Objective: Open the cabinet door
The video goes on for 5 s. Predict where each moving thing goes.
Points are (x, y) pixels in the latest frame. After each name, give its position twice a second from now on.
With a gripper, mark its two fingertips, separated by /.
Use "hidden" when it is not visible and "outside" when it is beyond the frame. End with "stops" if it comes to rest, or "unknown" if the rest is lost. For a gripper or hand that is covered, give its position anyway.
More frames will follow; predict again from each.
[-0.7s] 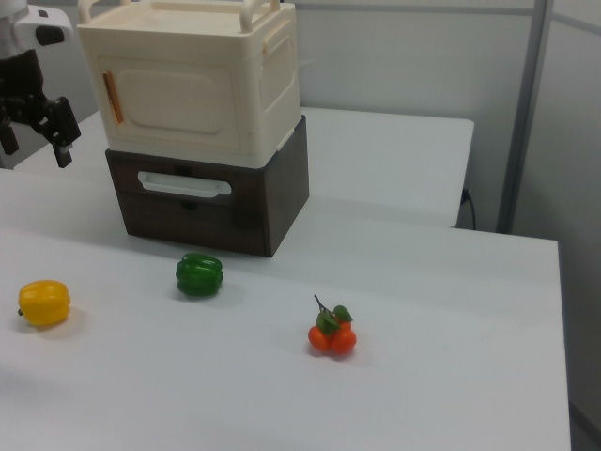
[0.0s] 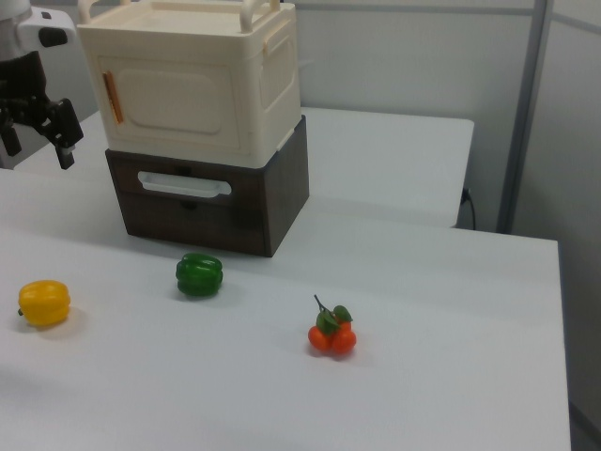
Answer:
cream cabinet door with orange handle: (170, 103) (170, 103) (170, 103) (170, 103) (170, 104) (168, 105) (167, 106) (164, 109) (163, 115) (170, 125) (178, 134)
gripper: (67, 167)/(18, 155) (90, 142)/(43, 132) (103, 106)/(72, 101) (108, 88)/(86, 85) (117, 84)/(95, 81) (115, 83)/(107, 82) (114, 84)/(106, 83) (100, 96)/(91, 95) (90, 114)/(83, 113) (99, 147)/(90, 145) (145, 171)/(103, 157)

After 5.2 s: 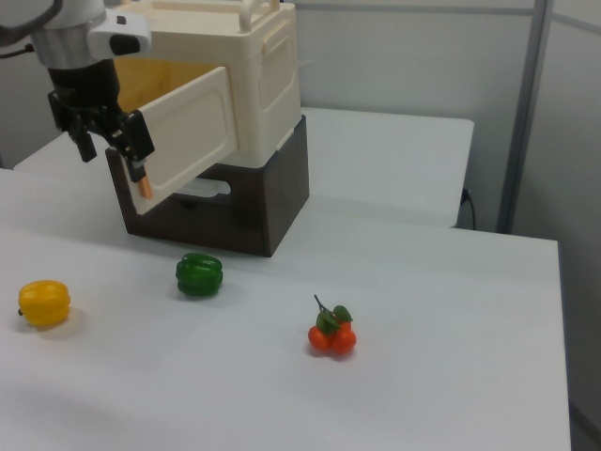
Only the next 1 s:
cream cabinet door with orange handle: (181, 138) (197, 141) (207, 143)
gripper: (139, 179)/(94, 161) (98, 170)/(51, 152) (83, 163)/(35, 151)

